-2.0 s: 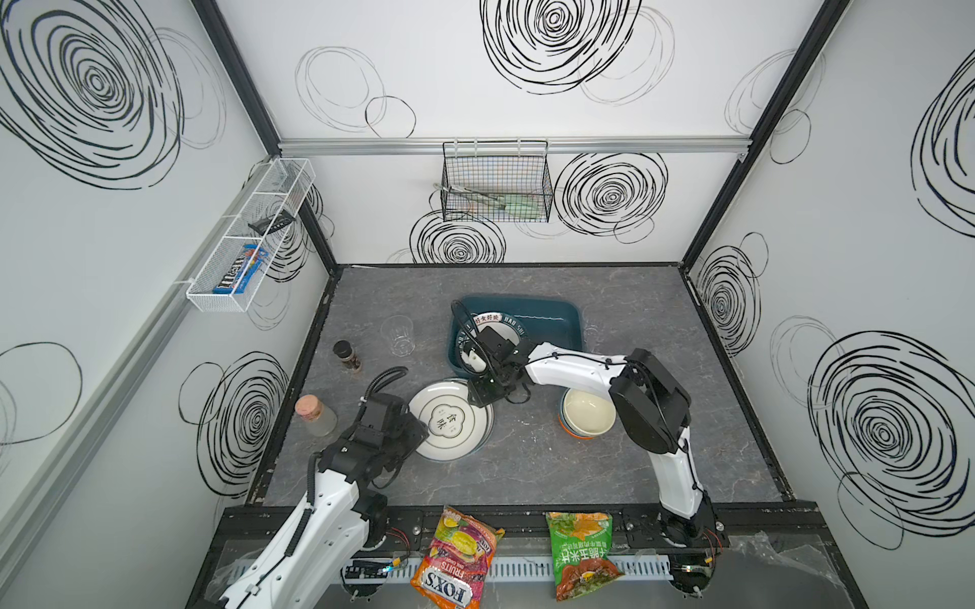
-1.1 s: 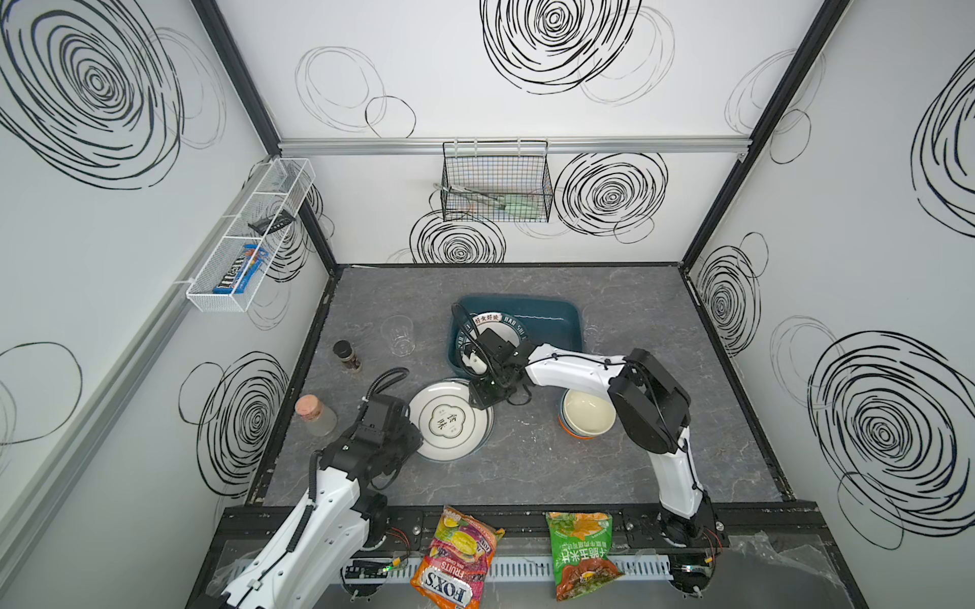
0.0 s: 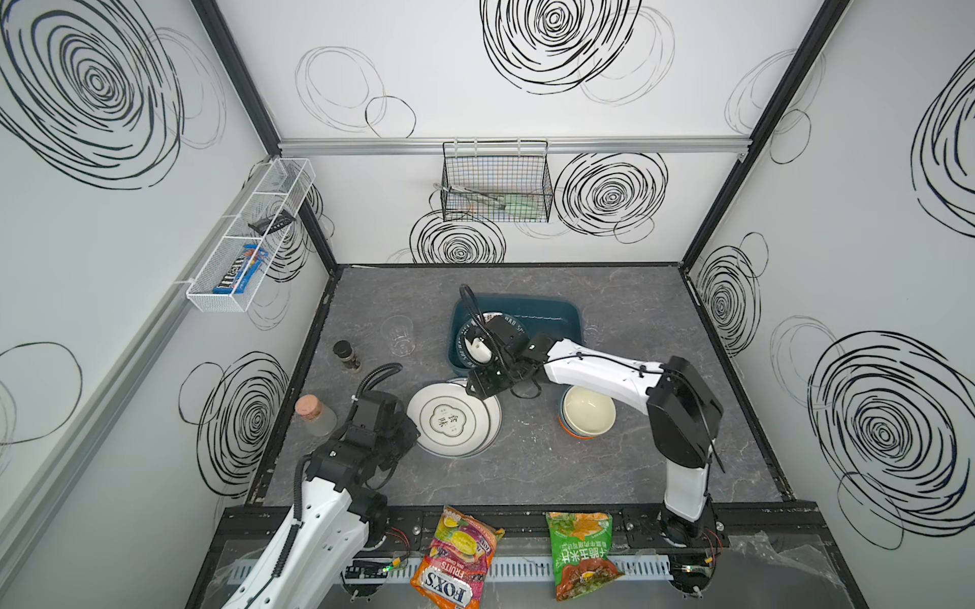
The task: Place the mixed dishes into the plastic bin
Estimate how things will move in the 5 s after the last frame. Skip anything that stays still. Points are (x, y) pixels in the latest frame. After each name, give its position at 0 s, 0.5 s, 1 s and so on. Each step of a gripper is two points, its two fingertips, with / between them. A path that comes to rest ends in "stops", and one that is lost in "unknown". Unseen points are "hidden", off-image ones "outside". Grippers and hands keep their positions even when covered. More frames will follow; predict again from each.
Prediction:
white plate with black outline pattern: (448, 419) (459, 404) (477, 387) (492, 372) (505, 350) (507, 339) (501, 337) (498, 336) stops
left gripper: (421, 432)/(419, 437) (426, 414)/(424, 421) (442, 398)/(438, 407) (452, 384)/(447, 397) (453, 382)/(448, 400) (451, 386)/(445, 406) (449, 390)/(443, 410) (448, 393)/(442, 412) (447, 395)/(441, 413) (445, 398)/(438, 415) (436, 409)/(431, 422)
right gripper: (468, 390)/(475, 397) (489, 365)/(497, 380) (502, 362)/(509, 373) (516, 353)/(522, 361) (529, 334)/(534, 341) (531, 325)/(535, 331) (524, 325)/(528, 331) (520, 324)/(525, 330) (519, 325)/(524, 332) (519, 330)/(523, 338) (525, 322)/(531, 333)

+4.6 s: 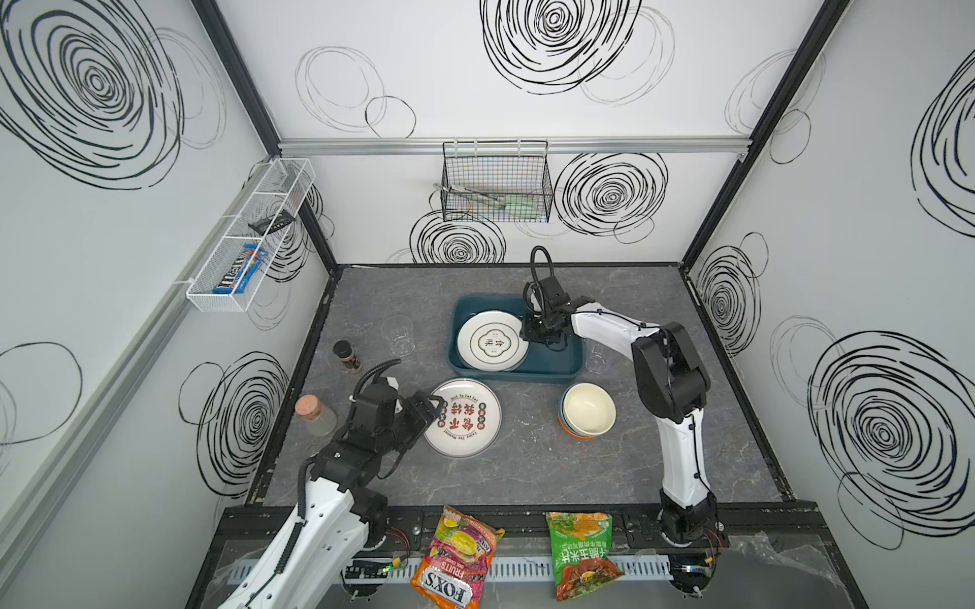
white plate with red characters: (462, 417) (462, 417) (462, 417) (462, 417) (462, 417) (460, 413) (457, 407) (469, 384) (479, 380) (491, 361) (503, 339)
left gripper: (445, 399)/(437, 416) (436, 411)/(431, 424) (436, 422)/(430, 432) (435, 425)/(429, 434) (431, 431)/(428, 437) (428, 422)/(427, 428) (425, 414)/(424, 420) (434, 394)/(431, 402) (444, 391)/(439, 401) (448, 388)/(442, 401) (450, 386)/(443, 402)
right gripper: (519, 330)/(523, 340) (522, 329)/(528, 339) (507, 364)/(516, 373) (501, 388)/(509, 397) (501, 388)/(509, 397) (506, 379)/(512, 388) (510, 375)/(515, 384) (507, 362)/(513, 371) (509, 360)/(513, 366) (518, 345)/(523, 351) (529, 328)/(534, 334)

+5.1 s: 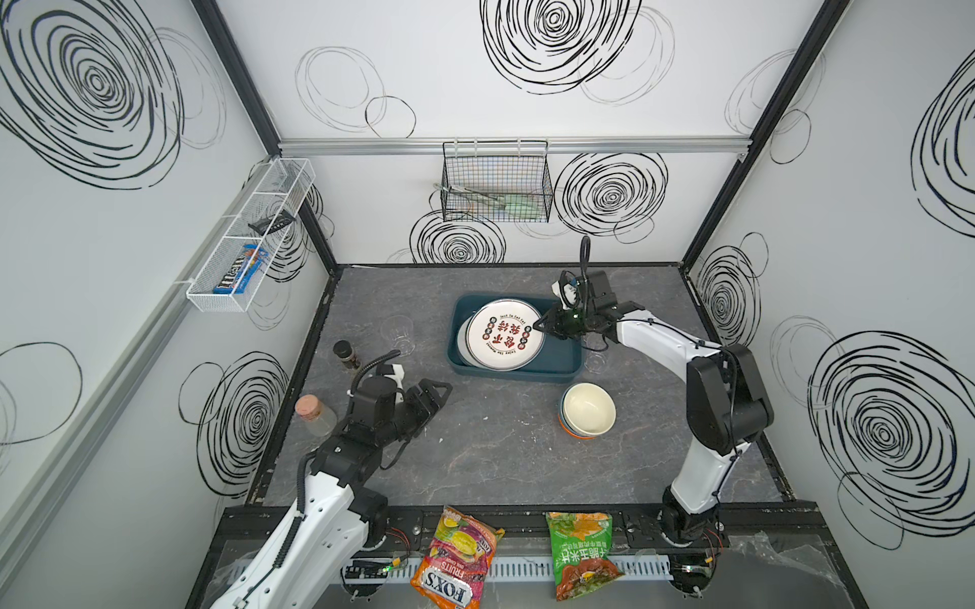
left gripper: (451, 385)/(443, 402) (450, 389)/(443, 406) (448, 391)/(441, 408) (447, 393)/(440, 411) (446, 394)/(439, 413) (446, 394)/(439, 413) (465, 390)/(458, 408) (489, 385)/(483, 402) (520, 401)/(512, 417) (529, 408)/(521, 423) (527, 408)/(520, 423)
right gripper: (532, 324)/(536, 330) (529, 320)/(534, 327) (524, 322)/(529, 328) (523, 324)/(528, 330) (524, 326)/(529, 332) (525, 325)/(530, 336) (538, 332)/(544, 343) (553, 341)/(561, 352) (597, 374)/(604, 385) (606, 406)/(615, 415) (606, 418)/(613, 425)

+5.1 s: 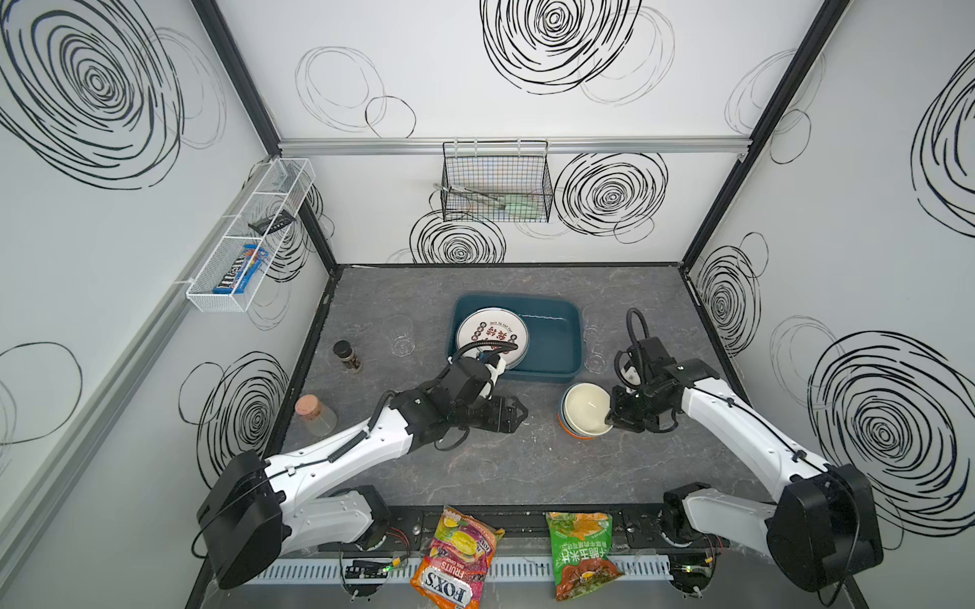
cream bowl: (590, 408) (595, 399) (591, 373) (573, 343) (561, 321) (554, 312) (551, 315) stops
left gripper: (527, 408)/(519, 423) (526, 408)/(518, 423) (524, 406)/(517, 421) (507, 393)/(499, 410) (497, 393)/(489, 411) stops
right gripper: (606, 419)/(612, 425) (612, 406)/(617, 411) (608, 376)/(614, 382) (589, 345)/(595, 350) (575, 321)/(581, 327) (565, 311)/(571, 317) (560, 312)/(566, 318) (559, 314)/(565, 318) (558, 310)/(567, 317) (562, 308)/(573, 317) (570, 309)/(579, 318)

